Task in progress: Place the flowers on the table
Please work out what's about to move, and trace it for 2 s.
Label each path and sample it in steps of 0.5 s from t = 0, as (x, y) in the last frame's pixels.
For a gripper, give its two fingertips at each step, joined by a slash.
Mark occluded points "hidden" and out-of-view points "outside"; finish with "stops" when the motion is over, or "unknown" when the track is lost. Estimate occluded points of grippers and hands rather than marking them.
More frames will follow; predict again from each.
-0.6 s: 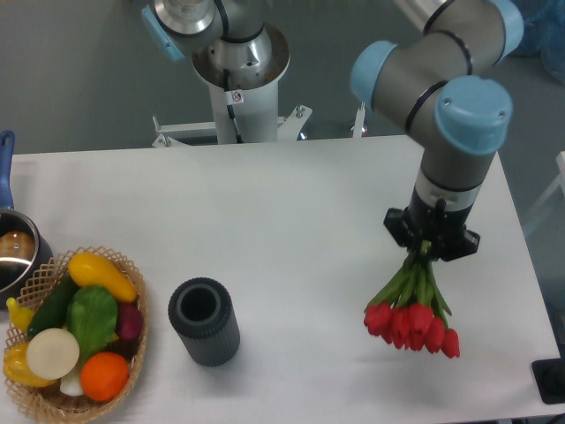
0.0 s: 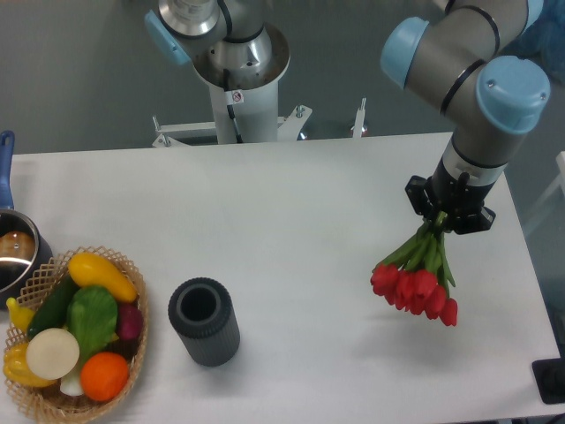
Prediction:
bunch of red tulips: (417, 276) (402, 288) (373, 313) (328, 321) (316, 316)
gripper: (437, 229)/(437, 229) (421, 239)/(421, 239) (389, 272)/(389, 272) (336, 280)/(334, 279) (363, 285)/(318, 263)

